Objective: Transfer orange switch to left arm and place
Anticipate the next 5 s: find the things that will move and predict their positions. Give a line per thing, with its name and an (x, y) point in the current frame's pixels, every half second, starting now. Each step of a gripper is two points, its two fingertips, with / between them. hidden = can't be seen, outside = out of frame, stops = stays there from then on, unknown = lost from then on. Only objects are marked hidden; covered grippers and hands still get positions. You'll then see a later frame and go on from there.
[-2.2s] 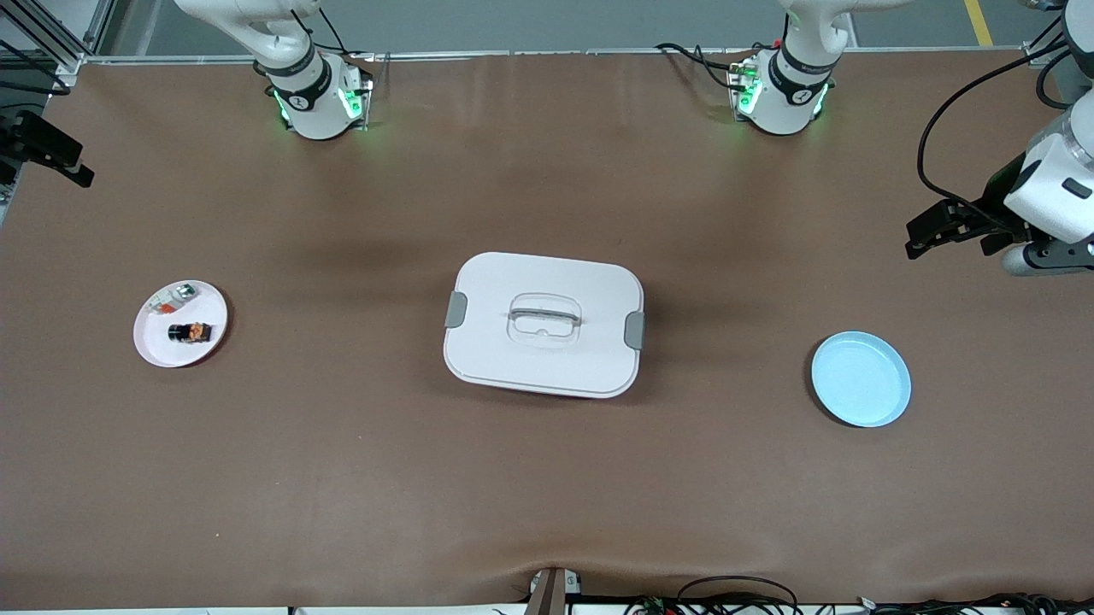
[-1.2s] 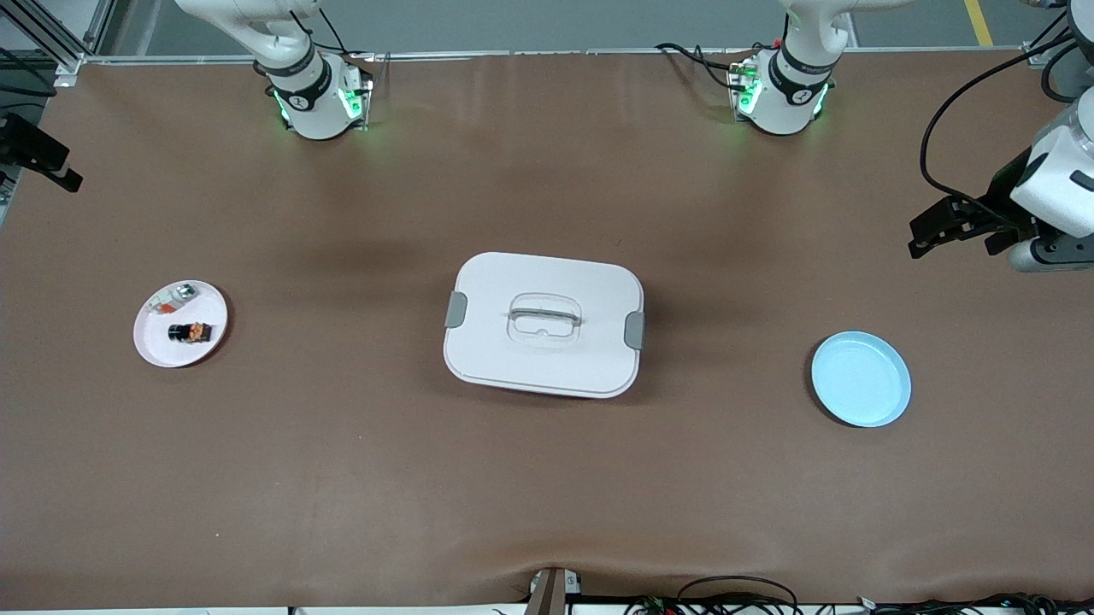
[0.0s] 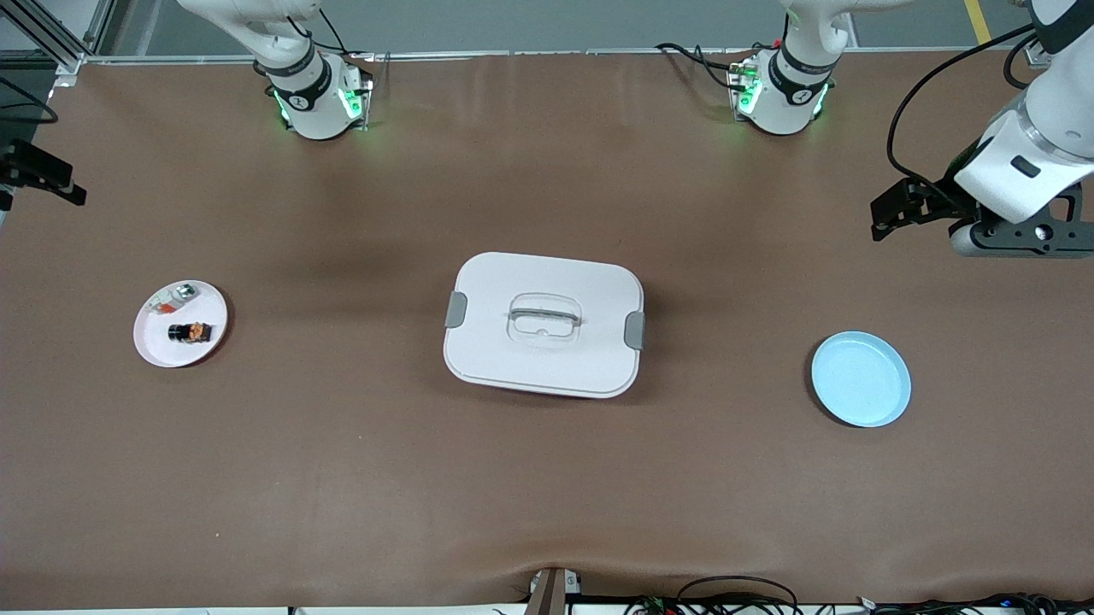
robot's right gripper: (12, 204)/(81, 199) (55, 237)/(113, 237) (78, 253)/(132, 254) (109, 273)/(158, 276) (128, 307)/(174, 312) (148, 317)/(192, 320) (160, 326)/(204, 327) (160, 333)/(203, 334) (162, 336)/(206, 336) (163, 334)/(207, 332) (171, 330)/(205, 329)

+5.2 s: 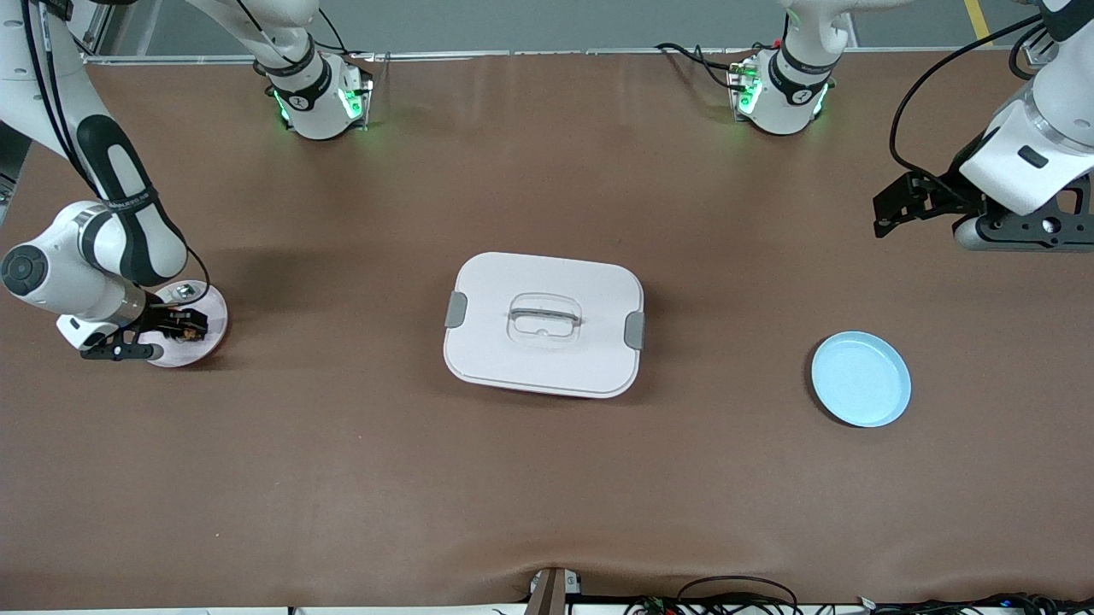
orange and black switch: (186, 330) (164, 319) (168, 306) (217, 293) (276, 284) (334, 275) (398, 289) (457, 306) (486, 311) (507, 312) (511, 311)
robot's left gripper: (879, 232)/(951, 234) (878, 232)/(950, 234) (879, 231)/(951, 234) (836, 216)/(909, 225) (759, 203)/(821, 223) (691, 228)/(744, 251) (615, 250)/(661, 273) (541, 267)/(586, 286) (501, 289)/(545, 304) (493, 307)/(537, 323) (488, 308)/(533, 326)
robot's right gripper: (168, 329)/(200, 328) (146, 320)/(179, 320) (148, 296)/(182, 303) (196, 277)/(226, 293) (266, 263)/(292, 289) (328, 249)/(351, 281) (404, 243)/(421, 283) (462, 277)/(473, 321) (499, 285)/(507, 331) (517, 277)/(525, 323) (519, 275)/(527, 321)

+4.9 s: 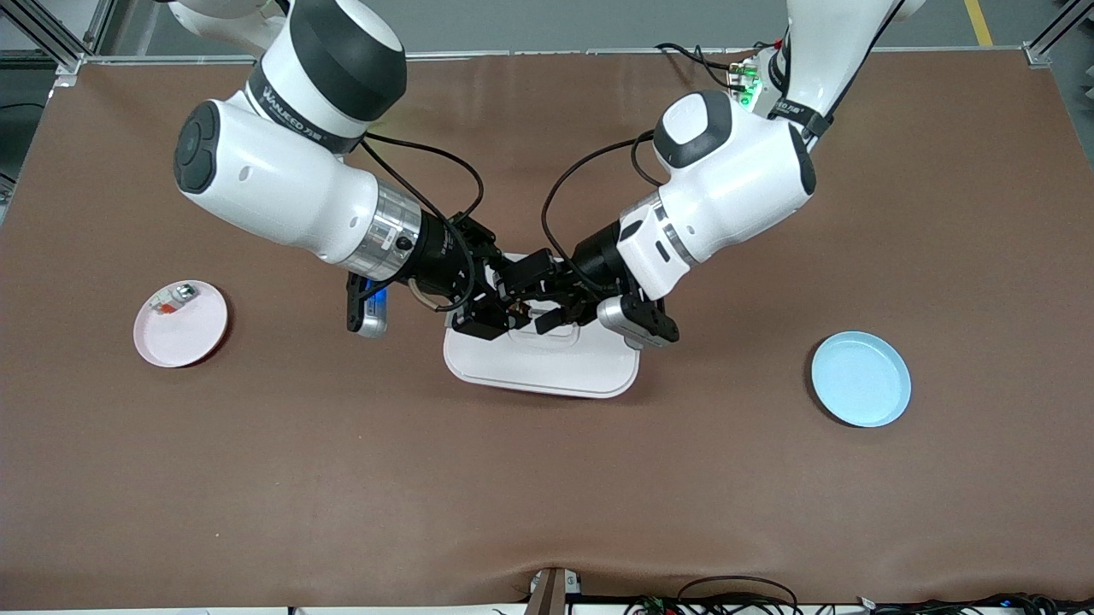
orange and black switch: (511, 311) (511, 311) (511, 311) (511, 311) (577, 305) (663, 293) (777, 273) (847, 271) (917, 270) (923, 283) (914, 299)
robot's left gripper: (488, 308)/(533, 326) (491, 315)/(515, 325) (493, 317)/(509, 324) (494, 319)/(511, 326) (538, 322)/(556, 329) (657, 305)/(678, 311) (775, 287)/(799, 288) (845, 287)/(870, 285) (918, 292)/(943, 287) (940, 294)/(958, 281) (949, 312)/(957, 293)
robot's right gripper: (519, 275)/(526, 321) (520, 276)/(527, 322) (520, 277)/(528, 323) (479, 270)/(495, 329) (359, 274)/(393, 320) (220, 266)/(269, 289) (119, 265)/(180, 270) (92, 265)/(158, 268) (88, 262)/(155, 265) (62, 248)/(133, 251) (48, 240)/(120, 244)

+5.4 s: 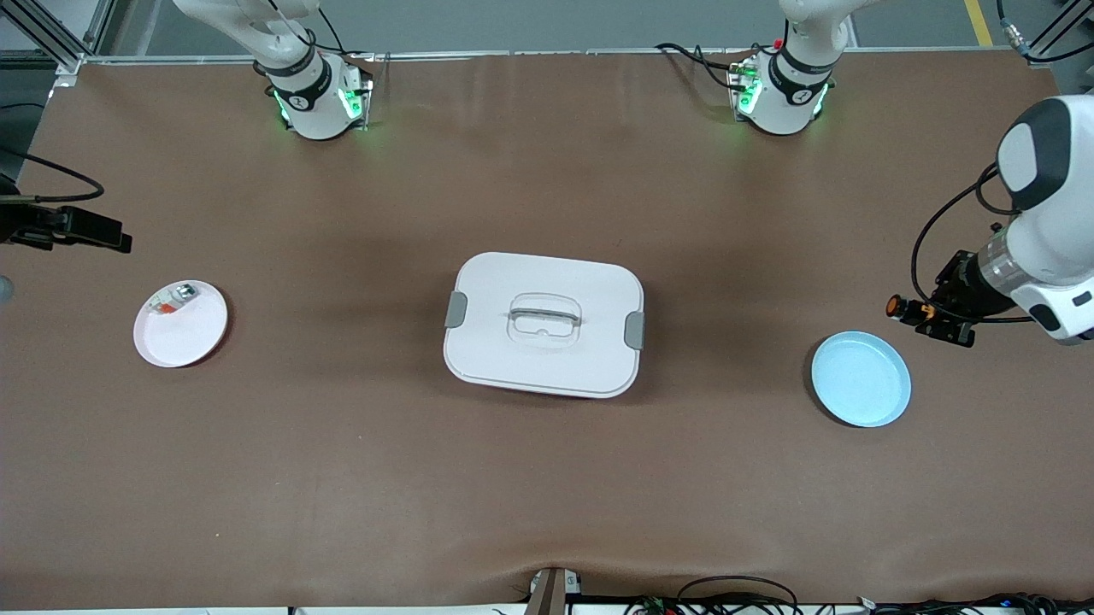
orange and black switch: (908, 311) (895, 330) (881, 341) (876, 353) (875, 367) (867, 374) stops
robot's left gripper: (922, 332)/(924, 313) (910, 347)/(909, 329) (891, 356)/(890, 339) (890, 368)/(890, 352) (885, 382)/(884, 367) (875, 387)/(875, 371) (874, 388)/(873, 372) (887, 410)/(882, 368) (897, 417)/(890, 372) (889, 416)/(892, 372) (848, 393)/(884, 370)
robot's right gripper: (56, 241)/(128, 244) (41, 198)/(114, 201) (53, 190)/(123, 192) (63, 192)/(132, 194) (64, 189)/(132, 192) (70, 186)/(138, 188) (62, 191)/(131, 192) (57, 193)/(127, 195) stops

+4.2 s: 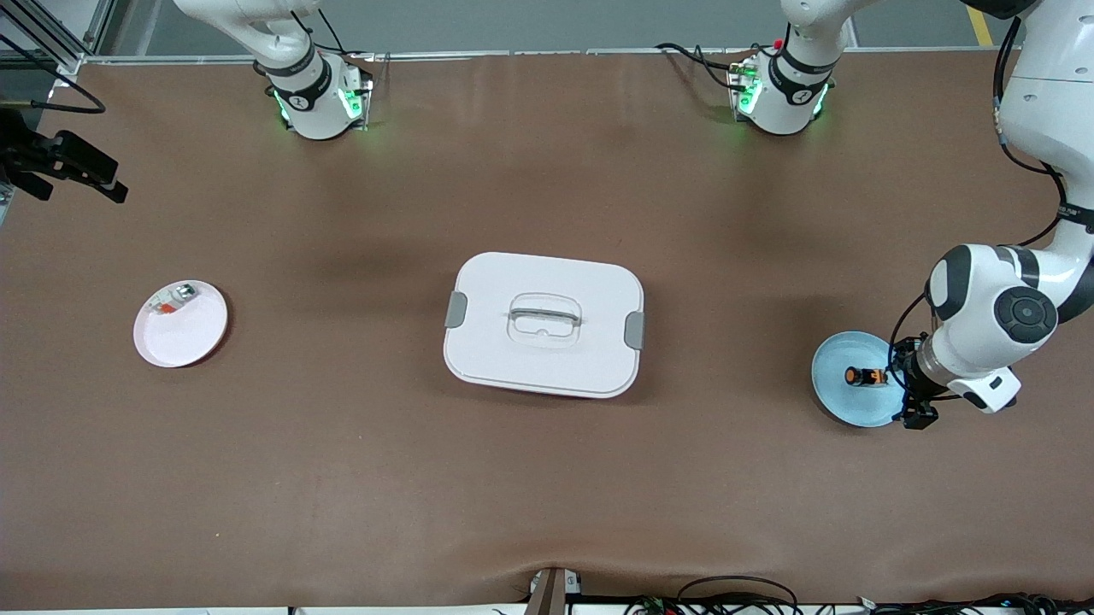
robot's left gripper: (899, 418)/(892, 372) (871, 407)/(890, 369) (836, 385)/(881, 374) (850, 366)/(901, 363) (886, 358)/(944, 354) (929, 309)/(997, 302) (925, 289)/(993, 284) (918, 291)/(986, 286) (921, 304)/(991, 300) (931, 284)/(1002, 278) (940, 266)/(1013, 263)

